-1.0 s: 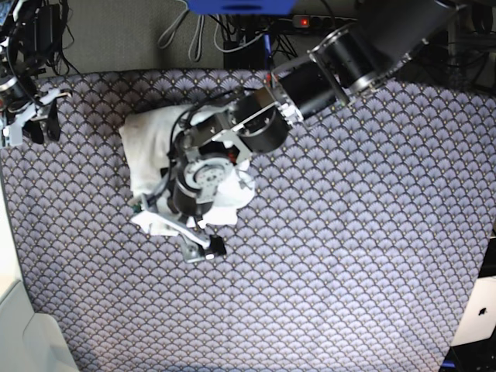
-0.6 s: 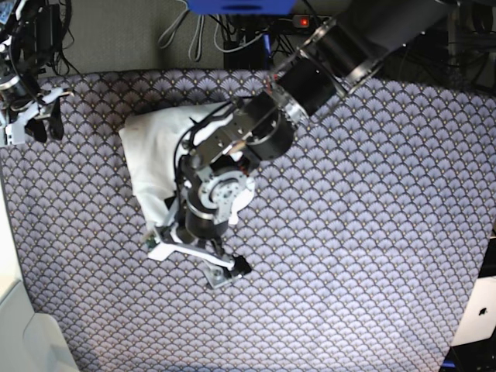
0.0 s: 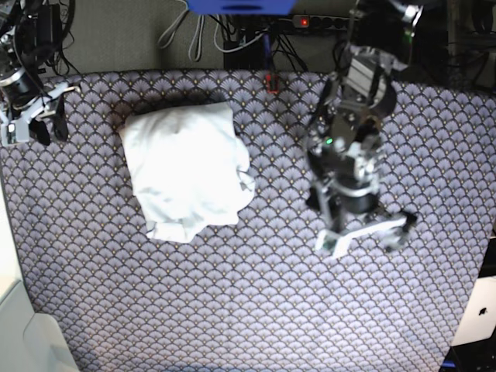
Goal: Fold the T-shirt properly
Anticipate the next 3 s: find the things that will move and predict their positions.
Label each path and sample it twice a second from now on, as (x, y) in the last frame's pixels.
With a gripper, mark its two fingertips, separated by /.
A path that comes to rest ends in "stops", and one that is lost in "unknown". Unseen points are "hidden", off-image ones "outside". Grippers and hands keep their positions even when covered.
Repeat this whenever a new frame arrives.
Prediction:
robot's left gripper: (382, 254)/(335, 231) (442, 156)/(441, 156) (417, 86)/(416, 86) (399, 59)/(398, 59) (378, 48)/(377, 47) (365, 28)/(364, 28) (352, 30)/(351, 30)
robot's right gripper: (67, 139)/(52, 143) (134, 147)/(119, 154) (221, 151)/(208, 161) (220, 155)/(209, 162) (185, 141)/(184, 142) (120, 64)/(119, 64) (120, 22)/(119, 22)

